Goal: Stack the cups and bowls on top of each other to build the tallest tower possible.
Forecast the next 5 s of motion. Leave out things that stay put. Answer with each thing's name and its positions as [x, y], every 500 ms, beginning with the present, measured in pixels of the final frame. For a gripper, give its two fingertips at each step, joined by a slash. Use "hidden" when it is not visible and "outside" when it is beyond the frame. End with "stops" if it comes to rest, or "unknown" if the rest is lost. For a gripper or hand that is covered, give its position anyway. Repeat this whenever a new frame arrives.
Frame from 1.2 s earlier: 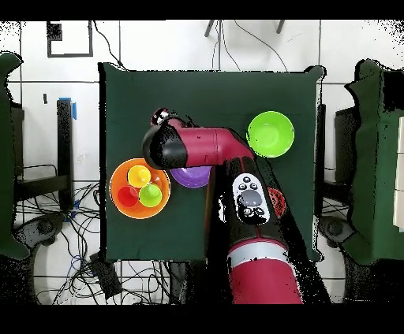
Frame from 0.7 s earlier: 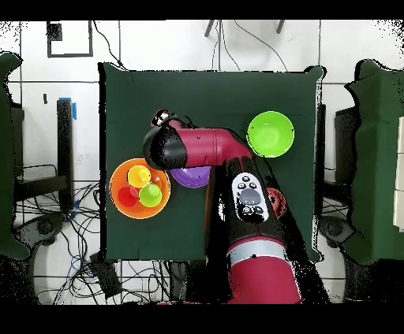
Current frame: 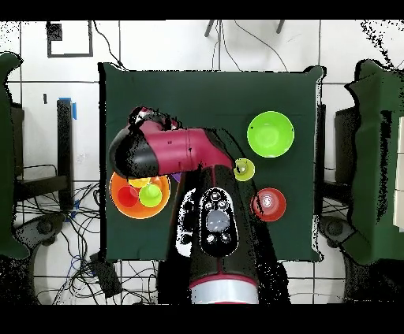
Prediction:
gripper: [153, 108]/[167, 114] [146, 111]/[160, 117] [144, 120]/[157, 125] [131, 125]/[145, 131] [130, 126]/[144, 132] [133, 129]/[146, 136] [130, 137]/[142, 144] [117, 145]/[129, 152] [113, 149]/[125, 156] [119, 148]/[130, 155] [122, 150]/[133, 157]

